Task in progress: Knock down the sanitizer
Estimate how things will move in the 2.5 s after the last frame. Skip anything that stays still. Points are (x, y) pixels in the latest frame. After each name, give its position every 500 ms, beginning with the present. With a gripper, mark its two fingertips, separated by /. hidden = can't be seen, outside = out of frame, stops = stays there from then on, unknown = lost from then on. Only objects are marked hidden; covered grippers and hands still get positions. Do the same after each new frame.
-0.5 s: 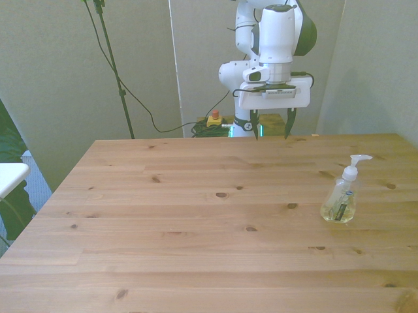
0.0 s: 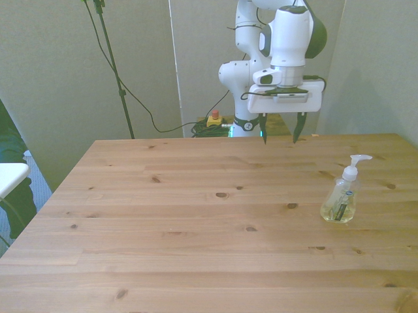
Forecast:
clear sanitizer pump bottle: (342, 197) (342, 197) (342, 198) (343, 198) (352, 224) (361, 249)
gripper: (267, 141)/(294, 141) (303, 155)/(329, 156) (325, 168)/(339, 169) (336, 185)/(337, 185) (345, 197)/(345, 197) (327, 175)/(328, 175)

